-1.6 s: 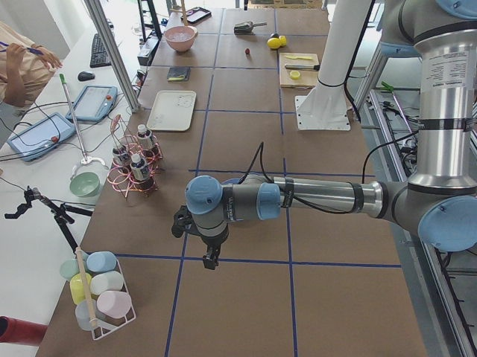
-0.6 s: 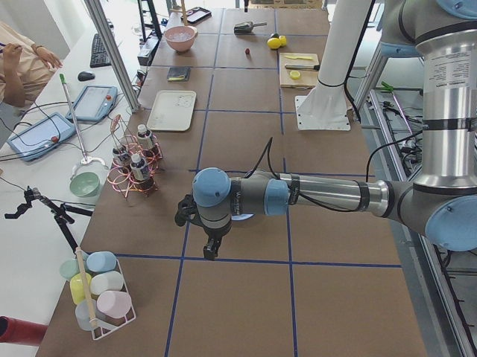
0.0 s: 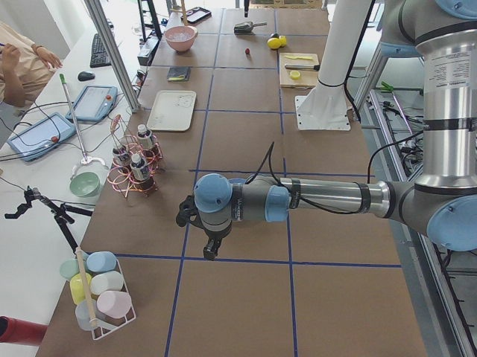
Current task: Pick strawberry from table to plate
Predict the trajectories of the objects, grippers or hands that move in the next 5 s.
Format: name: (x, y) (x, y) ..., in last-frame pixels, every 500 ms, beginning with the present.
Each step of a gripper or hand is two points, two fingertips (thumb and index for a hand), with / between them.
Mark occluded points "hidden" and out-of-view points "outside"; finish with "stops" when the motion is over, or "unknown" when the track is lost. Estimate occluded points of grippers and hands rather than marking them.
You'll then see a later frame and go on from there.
blue plate: (236, 199) (236, 199) (236, 199) (236, 199) (239, 195) (242, 189) (244, 176) (245, 146) (247, 116) (250, 93) (246, 97)
human hand on the left: (16, 52)/(19, 48) (16, 52)/(18, 48) (16, 52)/(18, 48) (16, 51)/(18, 48) (14, 52)/(16, 48) (12, 52)/(15, 49) (13, 54)/(16, 51) (19, 60)/(24, 56) (28, 62)/(34, 58) (39, 58)/(44, 54) (37, 58)/(43, 55)
robot's left gripper: (214, 252)/(226, 227) (218, 234)/(230, 212) (226, 231)/(236, 211) (229, 230)/(236, 211) (232, 229)/(238, 212) (234, 221)/(235, 218) (239, 196)/(240, 195) (240, 163)/(240, 162) (247, 122)/(247, 121) (251, 114)/(251, 113) (245, 120)/(245, 119)

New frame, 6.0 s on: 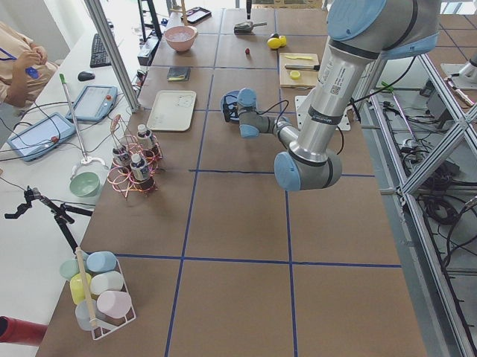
red strawberry: (247, 51) (247, 51) (247, 51) (247, 51) (247, 51) (247, 51) (247, 51) (247, 51) (244, 65) (242, 81) (241, 89)
robot's left gripper: (242, 122)/(242, 121) (243, 122)/(242, 119) (242, 119)/(241, 108) (241, 112)/(239, 99) (240, 112)/(239, 99) (240, 113)/(239, 100) (240, 113)/(239, 99) (241, 109)/(239, 95) (233, 114)/(233, 99) (221, 150)/(225, 134) (217, 172)/(225, 156)
robot's right gripper: (249, 22)/(249, 18) (249, 22)/(249, 18) (250, 25)/(250, 21) (250, 45)/(250, 40) (249, 54)/(250, 48) (248, 57)/(249, 51) (248, 56)/(249, 54) (247, 55)/(248, 53) (241, 66)/(242, 65) (241, 84)/(243, 83) (237, 104)/(240, 102)

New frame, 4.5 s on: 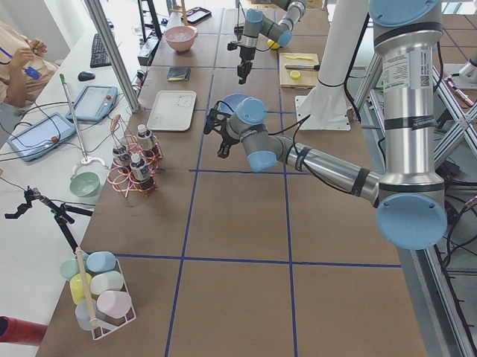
red strawberry: (241, 82) (241, 90) (240, 98) (239, 107) stops
robot's left gripper: (220, 153)/(225, 137) (217, 172)/(225, 156) (217, 173)/(224, 156) (216, 172)/(224, 155) (216, 173)/(224, 155) (216, 173)/(224, 156) (216, 174)/(224, 157) (214, 183)/(224, 166) (207, 205)/(219, 190) (217, 214)/(227, 196) (231, 220)/(242, 198)
robot's right gripper: (241, 86)/(243, 84) (237, 105)/(240, 103) (236, 110)/(239, 108) (238, 112)/(240, 110) (236, 112)/(243, 106) (234, 107)/(241, 101) (236, 76)/(244, 72) (235, 42)/(241, 38) (238, 14)/(241, 10) (245, 7)/(244, 1) (250, 3)/outside

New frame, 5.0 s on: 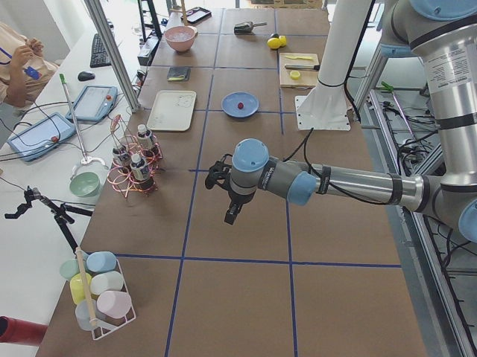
robot's left gripper: (231, 220)/(242, 198) (228, 220)/(241, 199) (229, 221)/(241, 199) (230, 221)/(243, 199) (230, 230)/(242, 208) (233, 234)/(241, 210) (222, 230)/(228, 205) (219, 241)/(229, 216) (216, 245)/(227, 220) (214, 249)/(224, 223) (214, 254)/(224, 228)
robot's right gripper: (249, 3)/outside (250, 3)/outside (250, 4)/outside (252, 4)/outside (253, 4)/outside (252, 4)/outside (251, 4)/outside (250, 4)/outside (248, 6)/(246, 1) (246, 10)/(245, 6) (246, 12)/(245, 7)

